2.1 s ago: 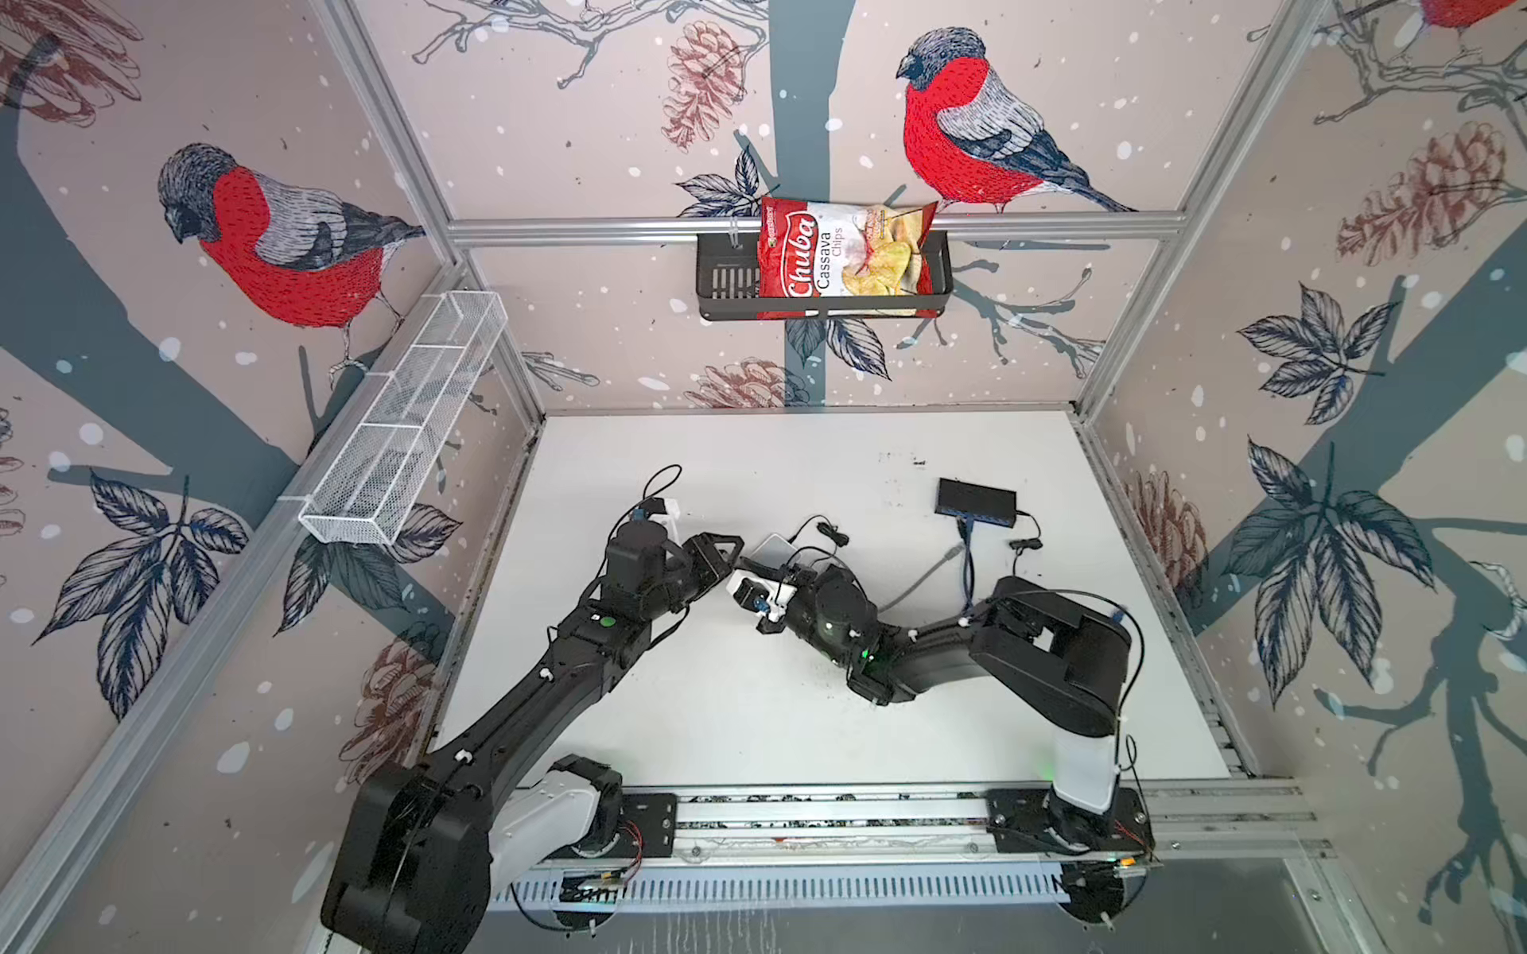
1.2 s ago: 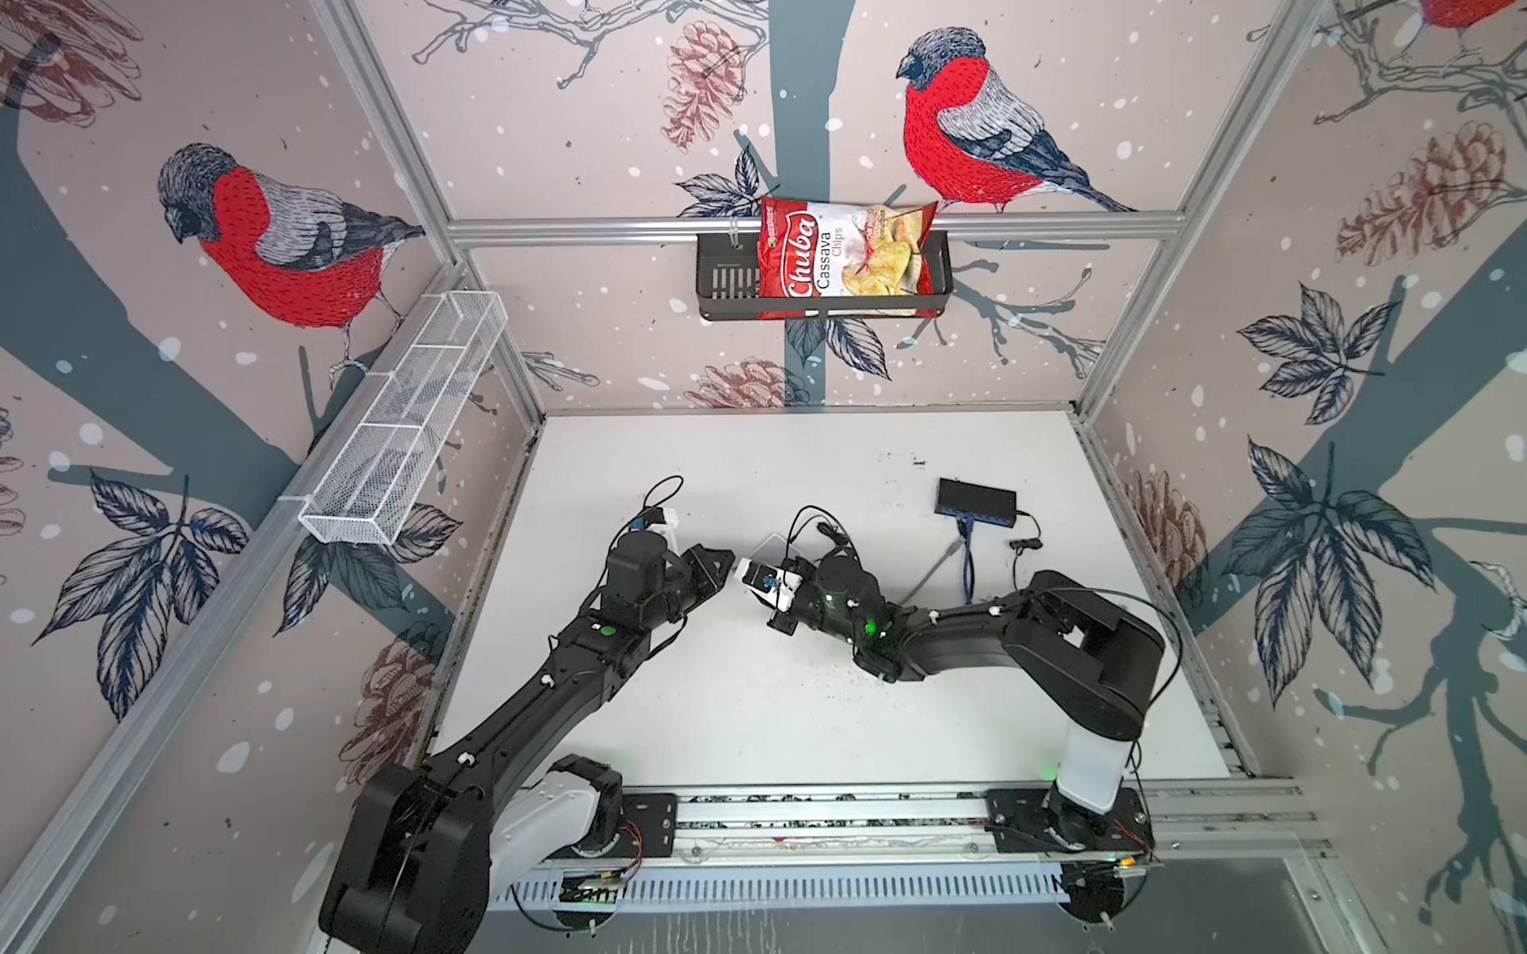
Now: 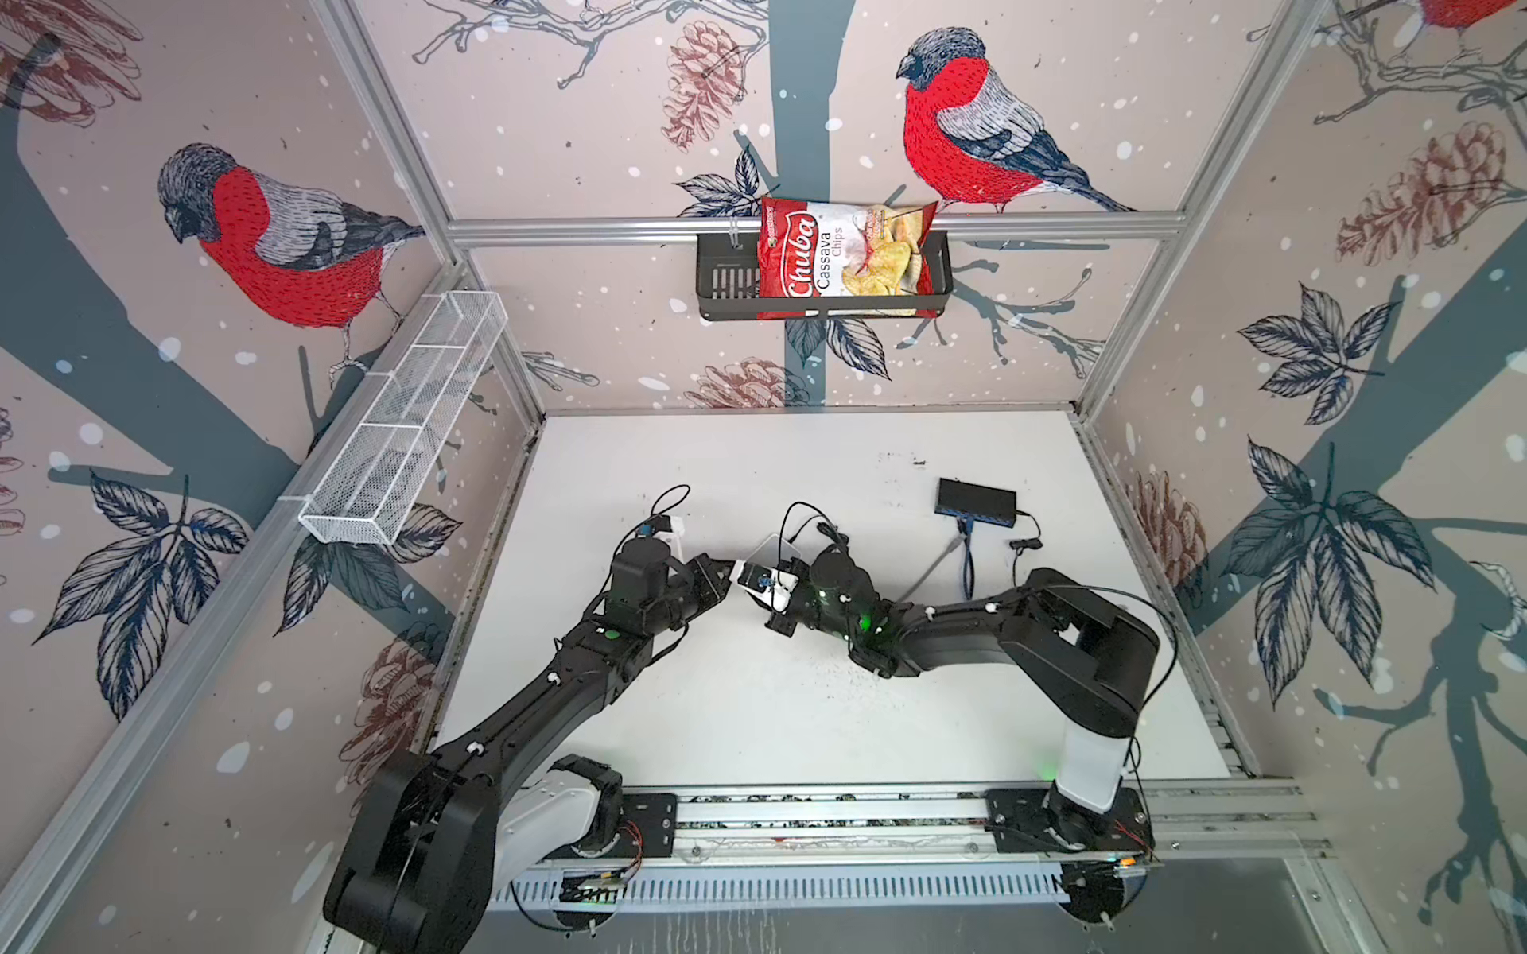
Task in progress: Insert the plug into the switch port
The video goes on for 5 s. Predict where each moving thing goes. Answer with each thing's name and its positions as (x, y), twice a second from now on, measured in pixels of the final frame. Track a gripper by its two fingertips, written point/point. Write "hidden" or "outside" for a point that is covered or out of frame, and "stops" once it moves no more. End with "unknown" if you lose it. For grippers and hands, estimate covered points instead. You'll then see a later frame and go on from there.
dark network cable with plug: (892, 603) (885, 601) (885, 601) (885, 603) (885, 603) (885, 604) (891, 608) (902, 615) (905, 624) (907, 631) (909, 637)
robot's left gripper: (731, 568)/(734, 565) (725, 562)/(729, 559) (721, 568)/(724, 563) (724, 568)/(727, 563) (725, 569)/(727, 565) (725, 570)/(727, 565) (706, 560)/(732, 529) (691, 547)/(735, 526) (706, 548)/(750, 533) (728, 544)/(765, 533) (742, 551)/(773, 542)
robot's right gripper: (738, 583)/(741, 574) (741, 589)/(751, 568) (736, 581)/(746, 562) (733, 583)/(740, 569) (732, 582)/(737, 571) (734, 580)/(737, 573) (748, 578)/(751, 571) (789, 586)/(793, 580) (804, 602)/(808, 597) stops

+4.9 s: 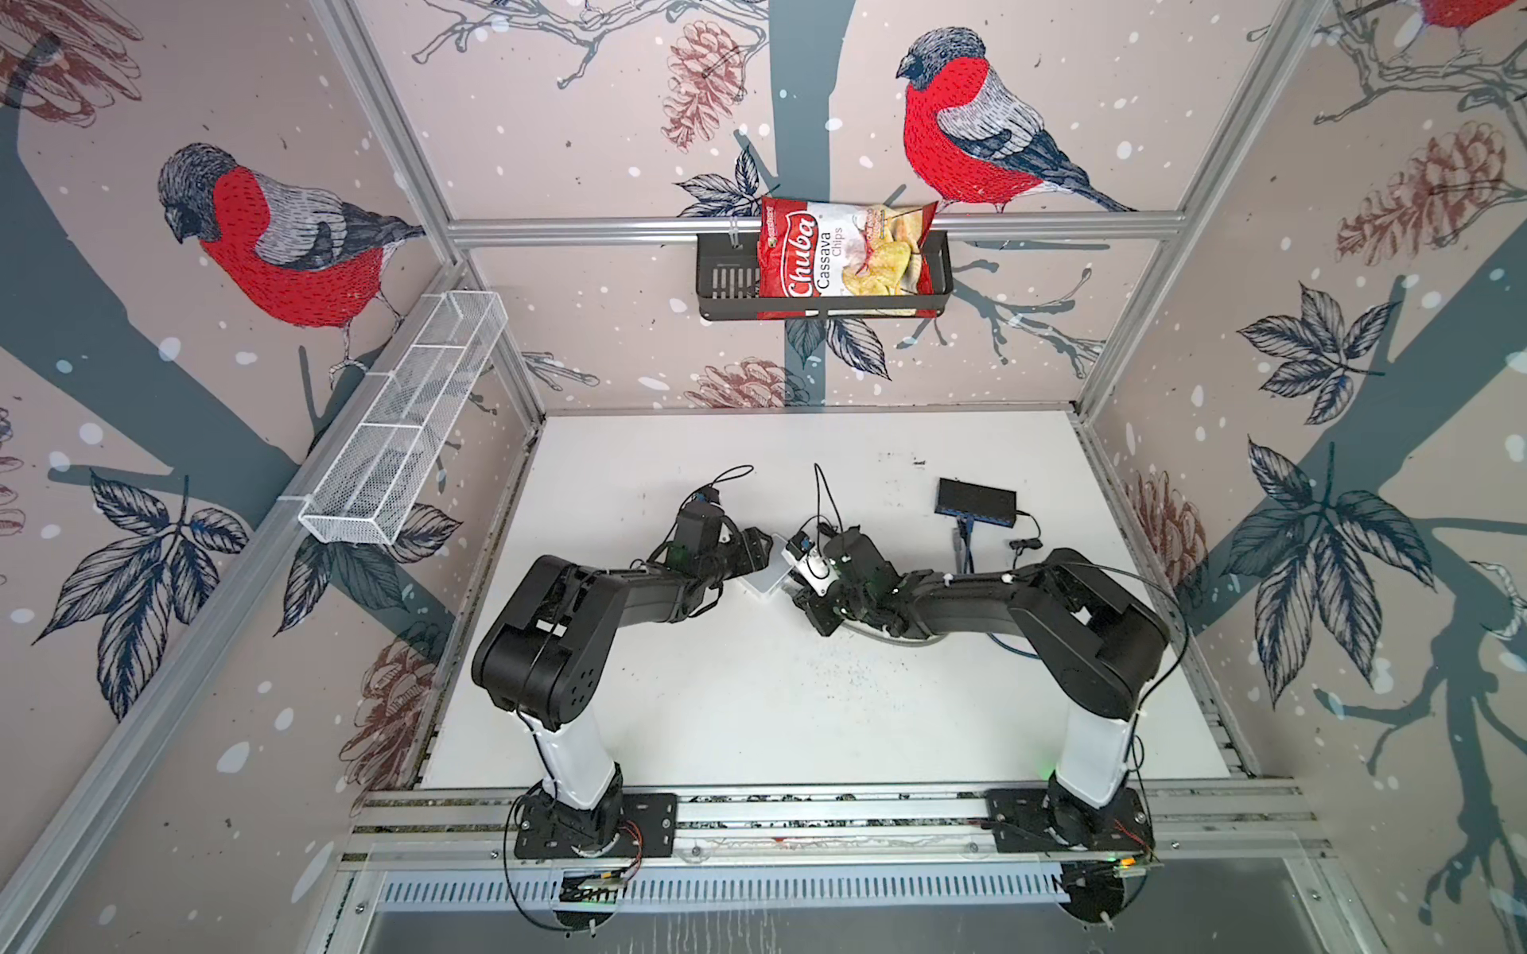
robot's left gripper: (739, 550)/(771, 540) (750, 550)/(779, 541) (752, 548)/(781, 540) (756, 546)/(784, 539) (760, 545)/(787, 540) (769, 552)/(794, 547) (769, 553)/(794, 547) (768, 535)/(794, 530) (732, 536)/(778, 548) (754, 541)/(789, 591) (782, 570)/(794, 619)

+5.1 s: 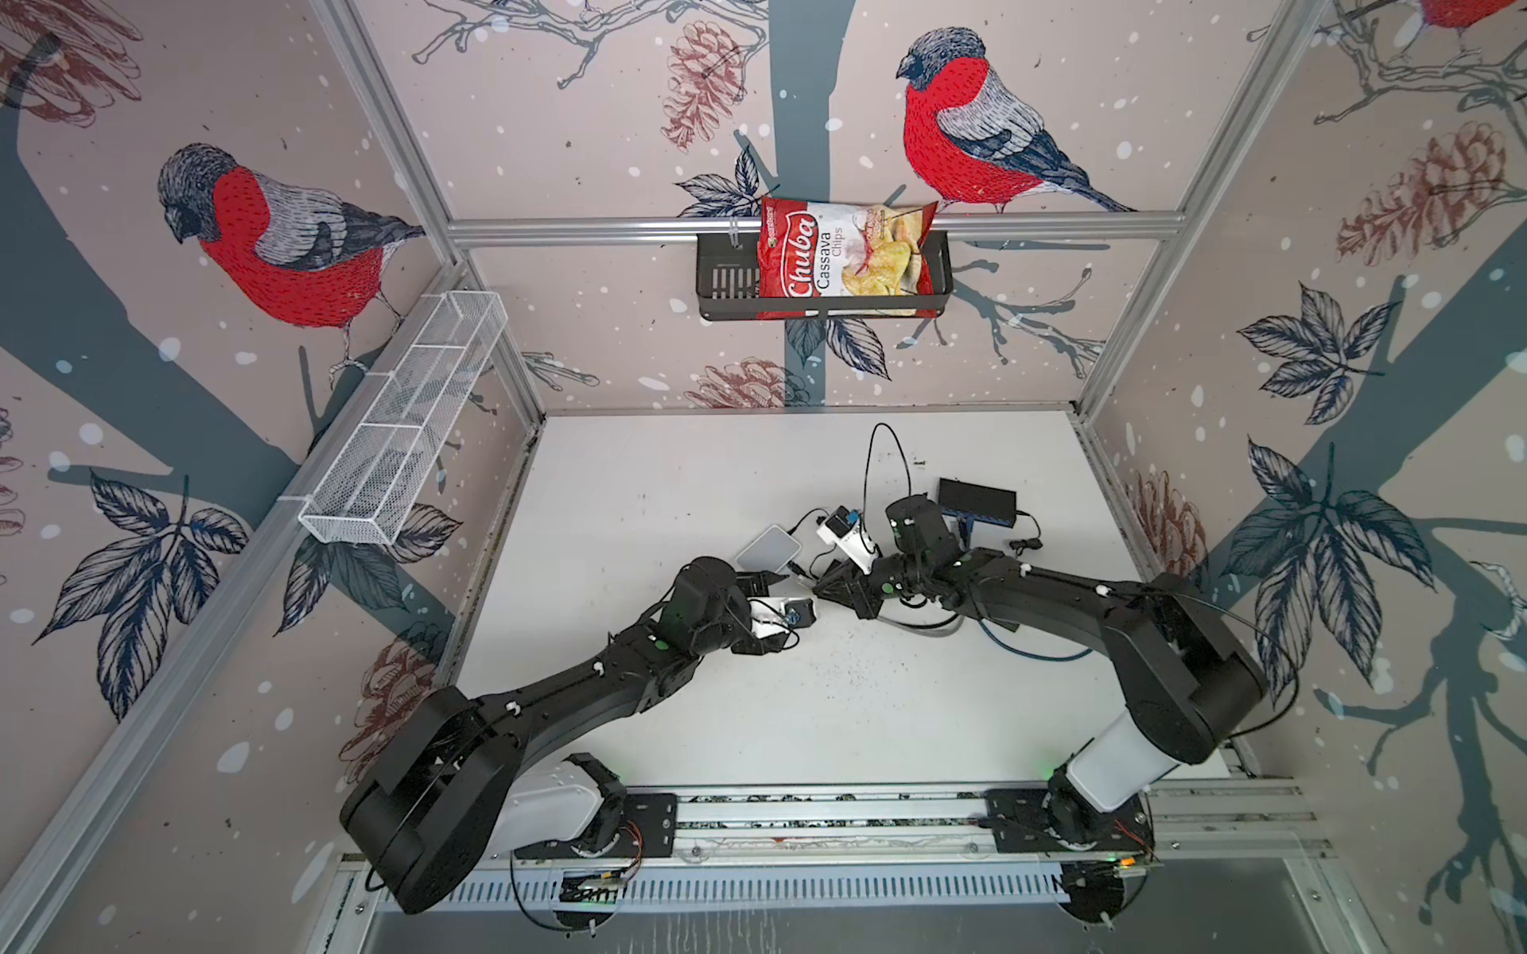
robot's left gripper: (786, 576)/(795, 619) (794, 576)/(797, 604) (795, 578)/(797, 597) (796, 586)/(797, 595) (797, 587)/(797, 596) (802, 597)/(802, 606) stops
robot's right gripper: (815, 592)/(817, 589) (812, 598)/(814, 594) (809, 600)/(811, 597) (809, 602)/(811, 598) (818, 613)/(826, 598) (821, 604)/(830, 580) (818, 623)/(824, 598) stops

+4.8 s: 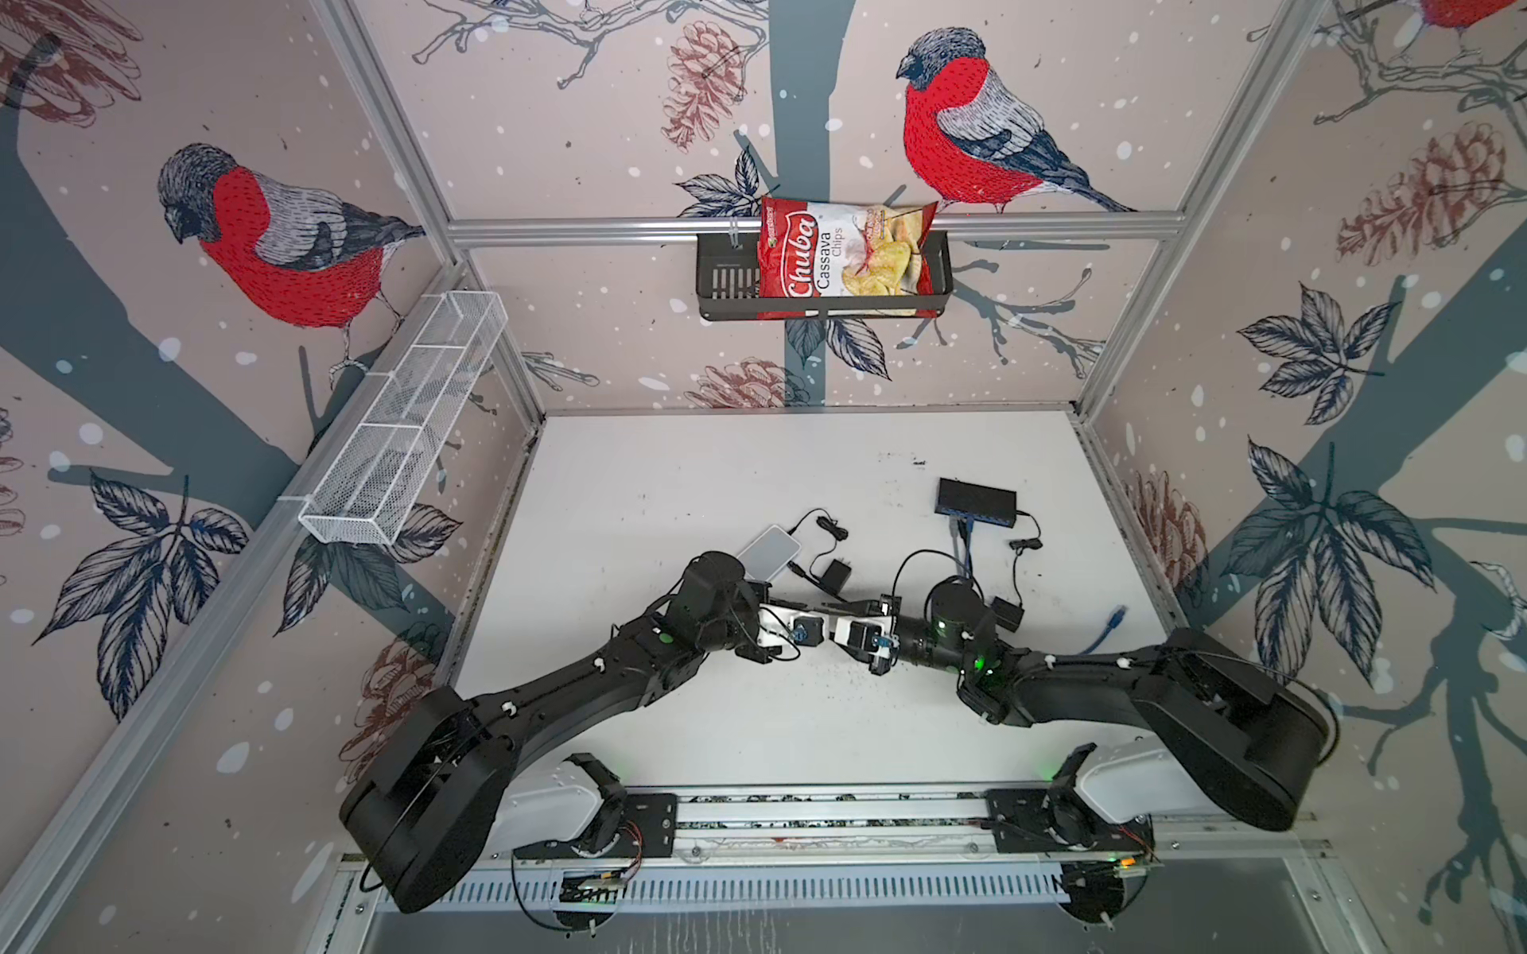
robot's left gripper: (804, 606)/(804, 614) (804, 605)/(804, 613) (802, 608)/(802, 617) (785, 567)/(799, 630) (731, 499)/(777, 531) (730, 510)/(777, 524) (743, 530)/(784, 533) (750, 549)/(789, 548) stops
robot's right gripper: (820, 630)/(824, 605) (817, 627)/(820, 608) (815, 621)/(817, 613) (820, 616)/(822, 609) (819, 597)/(823, 591) (802, 602)/(806, 598) (796, 594)/(800, 590) stops

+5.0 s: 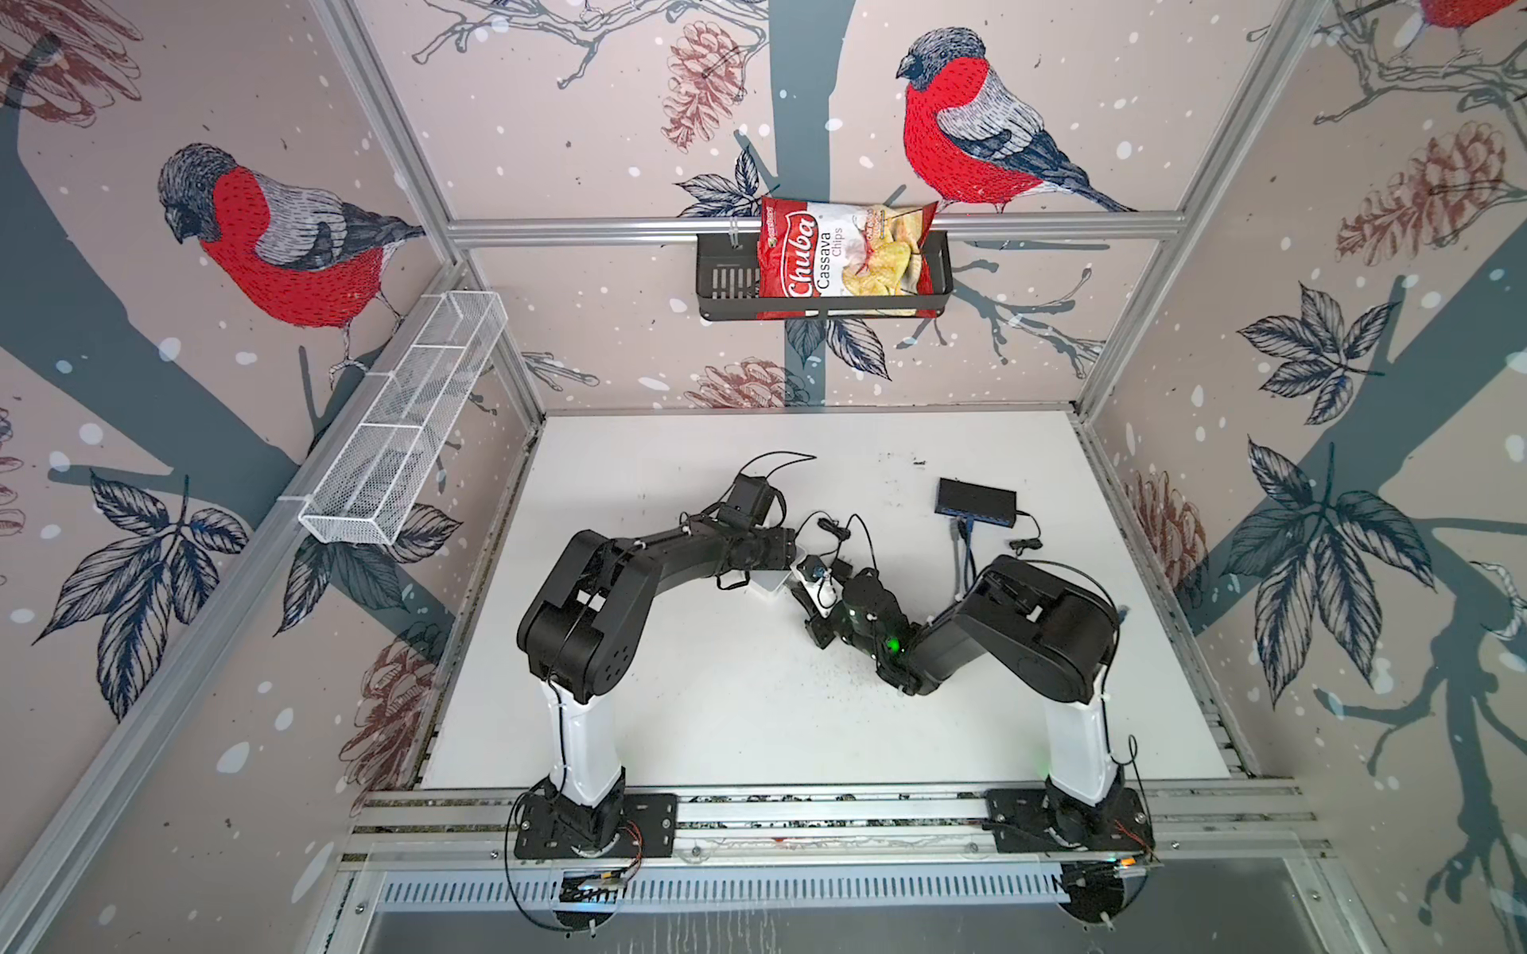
robot's left gripper: (758, 552)/(795, 552) (760, 550)/(797, 551) (765, 546)/(800, 547) (762, 542)/(797, 543) (775, 540)/(809, 542) (780, 550)/(814, 550) (763, 542)/(799, 539) (716, 515)/(763, 511) (601, 547)/(656, 532) (574, 563)/(629, 549) (589, 553)/(644, 547)
robot's right gripper: (793, 592)/(797, 587) (793, 588)/(797, 584) (792, 583)/(796, 579) (788, 578)/(793, 574) (787, 574)/(794, 567) (789, 575)/(799, 565) (792, 564)/(805, 552) (831, 520)/(849, 511) (945, 504)/(1002, 503) (981, 535)/(1041, 536) (989, 528)/(1049, 529)

